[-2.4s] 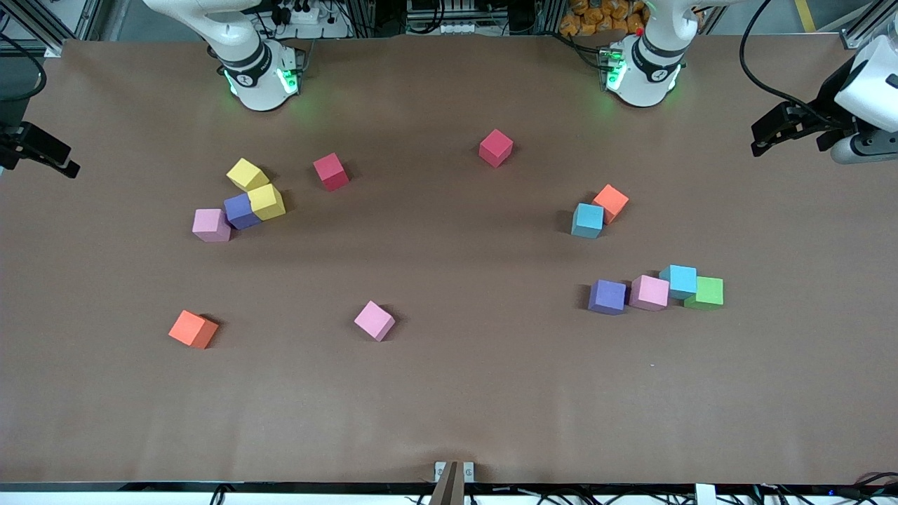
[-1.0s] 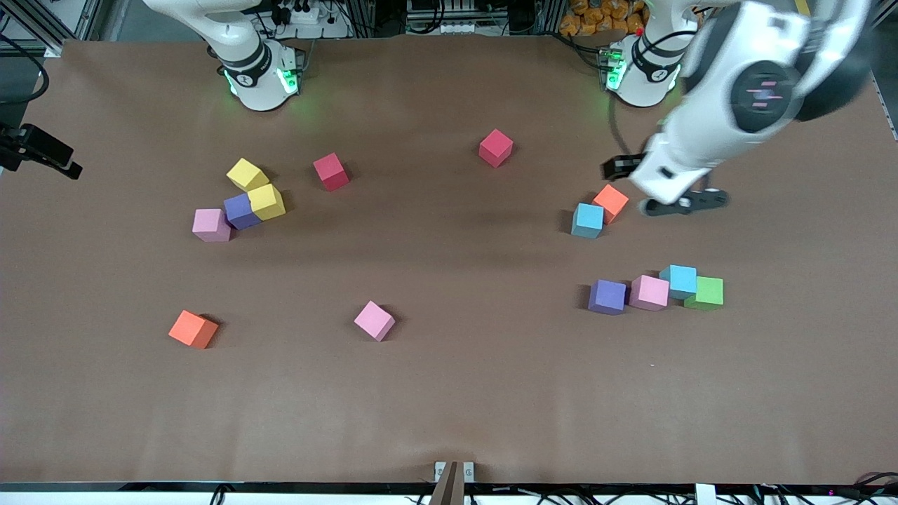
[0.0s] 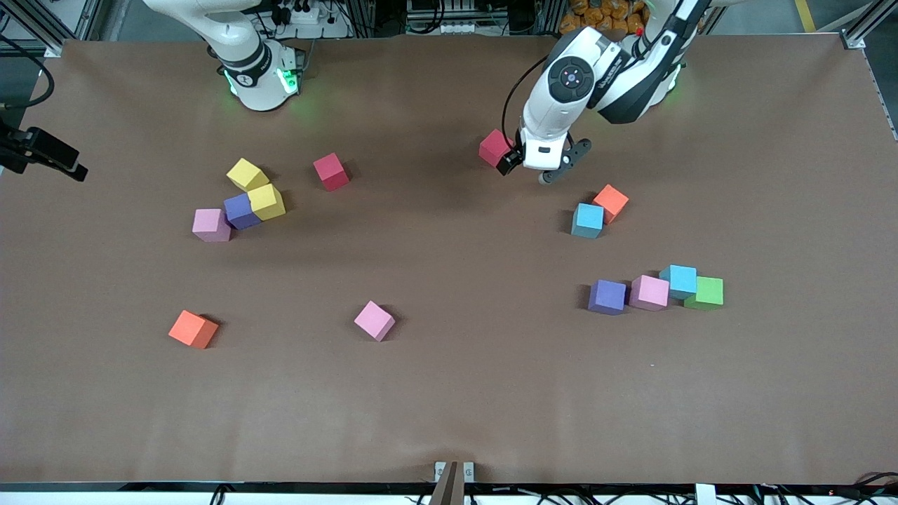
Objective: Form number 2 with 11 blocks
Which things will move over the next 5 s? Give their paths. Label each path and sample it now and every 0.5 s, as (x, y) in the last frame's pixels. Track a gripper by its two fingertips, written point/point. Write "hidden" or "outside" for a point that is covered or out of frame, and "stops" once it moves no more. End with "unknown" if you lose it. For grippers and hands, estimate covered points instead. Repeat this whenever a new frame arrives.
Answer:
robot's left gripper: (507, 171)/(535, 148) (496, 168)/(521, 144) (492, 171)/(515, 146) (488, 166)/(508, 140) (486, 167)/(505, 142) (481, 162)/(500, 138) (482, 157)/(501, 134) (482, 155)/(501, 132) (483, 152)/(503, 128) (485, 152)/(505, 128) (491, 159)/(508, 133)
robot's right gripper: (28, 169)/(84, 176) (93, 192)/(145, 194) (215, 230)/(259, 225) (291, 272)/(330, 260) (339, 305)/(372, 281) (361, 317)/(392, 292) (361, 325)/(389, 299) (362, 335)/(389, 306) (366, 339)/(392, 310) stops

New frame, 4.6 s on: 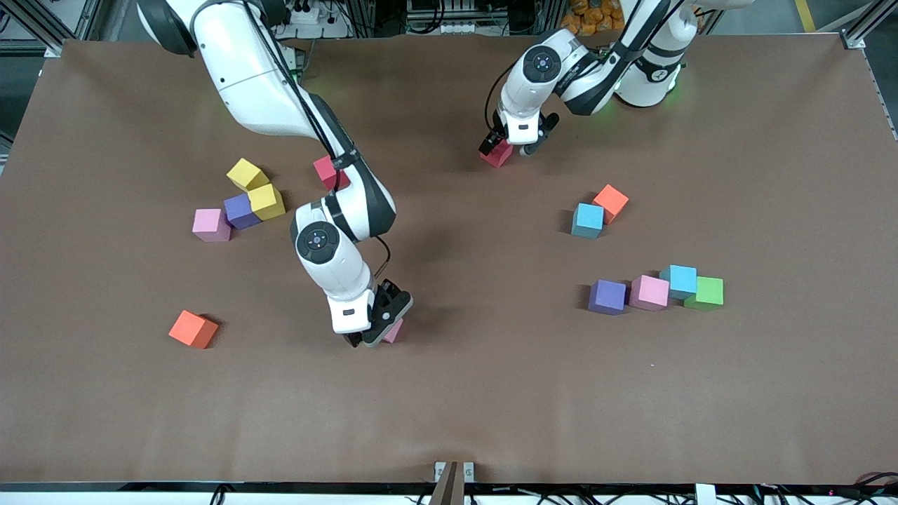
red block: (497, 149) (495, 147) (493, 149) (478, 147) (466, 142) (464, 144) (463, 146) (461, 147) (456, 148) (453, 147) hidden
pink block: (383, 325) (383, 325) (384, 328) hidden (366, 293) (367, 260) (368, 227) (369, 196) stops
robot's left gripper: (486, 152)/(505, 128) (492, 161)/(509, 136) (493, 161)/(504, 145) (476, 158)/(490, 144) (460, 149)/(478, 139) (447, 140)/(468, 138) (445, 151)/(467, 150) (447, 150)/(469, 149) (441, 153)/(463, 151) (432, 156)/(466, 153) (451, 161)/(488, 155)
robot's right gripper: (368, 341)/(394, 312) (370, 342)/(396, 313) (380, 342)/(395, 325) (377, 330)/(392, 314) (360, 300)/(377, 285) (349, 256)/(368, 243) (351, 225)/(370, 216) (358, 205)/(379, 200) (354, 199)/(374, 197) stops

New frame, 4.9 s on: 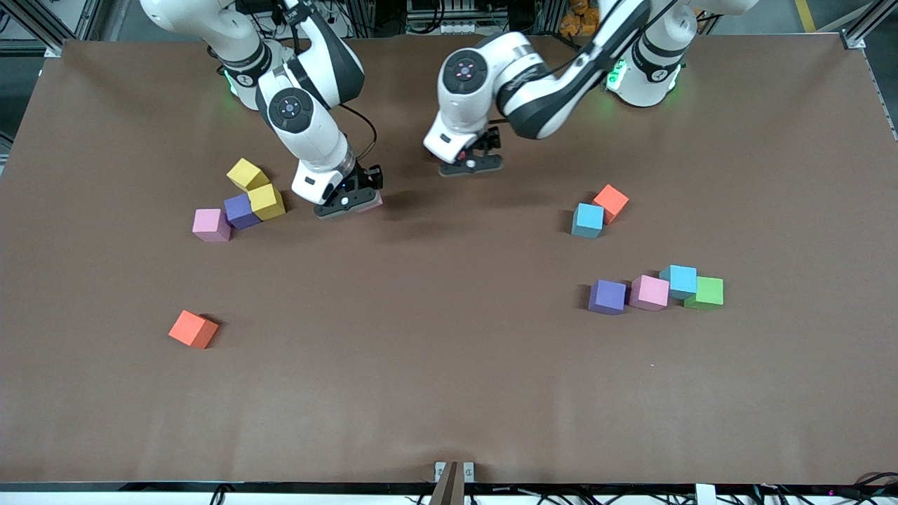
pink block: (368, 196) (380, 192) (391, 188) (401, 183) (414, 170) (414, 164) (420, 157) (426, 149) stops
light blue block: (586, 220) (586, 220) (586, 220) (586, 220) hidden hidden hidden hidden hidden hidden (537, 205)
robot's left gripper: (446, 158)/(484, 153) (498, 192)/(538, 187) (543, 216)/(584, 214) (579, 229)/(619, 231) (571, 221)/(608, 225) (572, 217)/(609, 224) (569, 214)/(605, 222) (573, 216)/(607, 223) (585, 222)/(607, 226) (562, 221)/(582, 218) (532, 208)/(547, 196)
robot's right gripper: (353, 203)/(373, 196) (362, 207)/(375, 190) (393, 195)/(399, 177) (404, 193)/(407, 176) (416, 179)/(419, 162) (418, 172)/(421, 155) (431, 154)/(434, 138) stops

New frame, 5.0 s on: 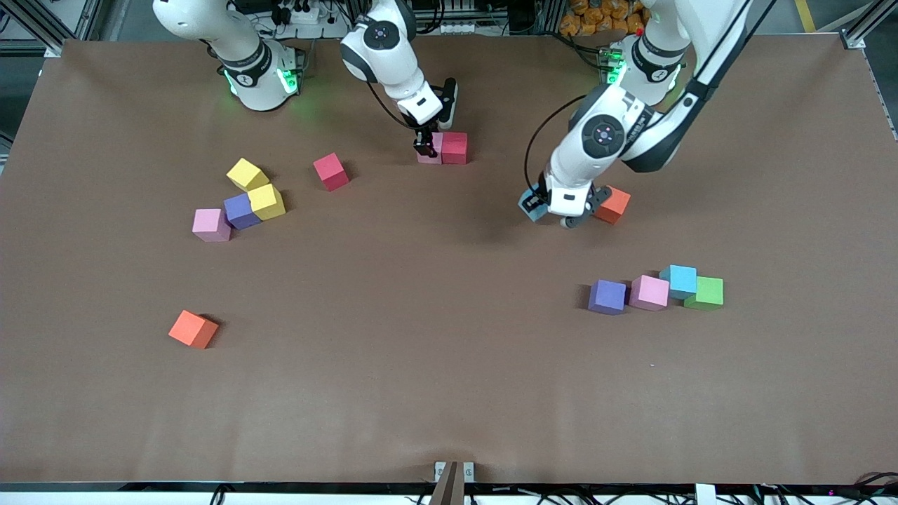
light blue block: (535, 203) (508, 180) (488, 160) (485, 152) stops
robot's left gripper: (529, 207)/(544, 194) (504, 186)/(512, 168) (487, 167)/(490, 148) (485, 164)/(487, 145) (482, 153)/(485, 135) stops
robot's right gripper: (433, 156)/(436, 138) (431, 160)/(436, 132) (429, 156)/(435, 127) (392, 171)/(405, 138) (327, 229)/(336, 193) (296, 218)/(323, 189) (296, 218)/(323, 189) (297, 211)/(327, 186) stops

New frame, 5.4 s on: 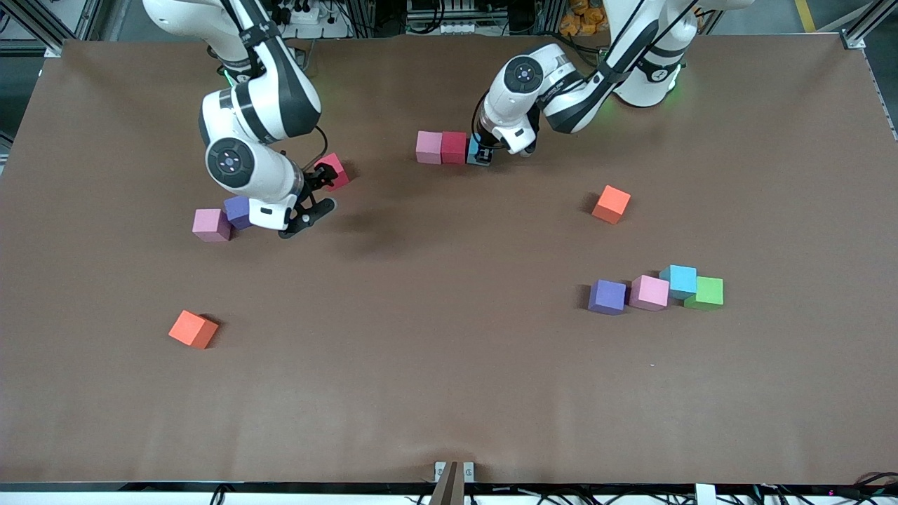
red block: (331, 171) (331, 171) (331, 171) (331, 171) (332, 172) (334, 173) (335, 173) (337, 173) (345, 181) (377, 188) (414, 193)
robot's left gripper: (478, 158)/(481, 140) (478, 158)/(480, 140) (478, 163)/(482, 134) (477, 165)/(481, 133) (476, 171)/(479, 139) (469, 173)/(474, 140) (490, 199)/(505, 167) (512, 205)/(541, 183) (531, 208)/(567, 195) (568, 212)/(607, 210) (595, 214)/(634, 220)
robot's right gripper: (297, 202)/(330, 182) (297, 208)/(331, 187) (299, 203)/(331, 183) (315, 184)/(346, 165) (314, 178)/(344, 160) (315, 178)/(345, 161) (320, 175)/(350, 159) (326, 176)/(345, 165) (333, 182)/(350, 173) (361, 189)/(380, 183) (402, 192)/(422, 190)

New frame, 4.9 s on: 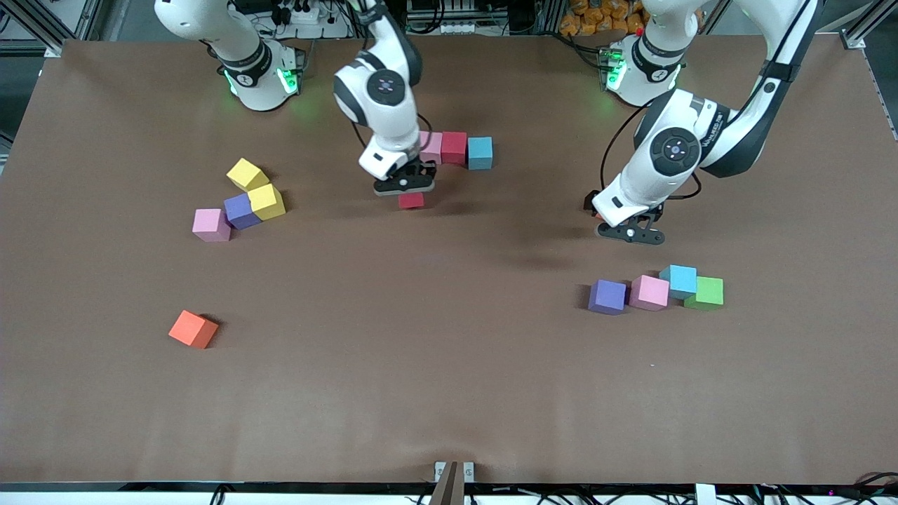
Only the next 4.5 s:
red block: (411, 194) (437, 193) (463, 192) (469, 184) (474, 177) stops
orange block: hidden hidden (610, 203) (610, 205) (609, 206) (608, 207) (608, 207) (607, 212) (605, 220) (603, 229)
robot's left gripper: (594, 214)/(633, 220) (597, 212)/(635, 220) (597, 210)/(633, 220) (598, 207)/(633, 217) (598, 204)/(633, 214) (599, 201)/(634, 211) (595, 198)/(630, 208) (595, 197)/(629, 207) (600, 202)/(622, 208) (595, 223)/(616, 228)
robot's right gripper: (399, 192)/(419, 189) (433, 194)/(452, 195) (456, 190)/(475, 191) (464, 179)/(483, 180) (467, 175)/(485, 175) (465, 173)/(488, 174) (461, 176)/(495, 177) (427, 211)/(464, 209) (355, 247)/(394, 240) (275, 274)/(313, 264)

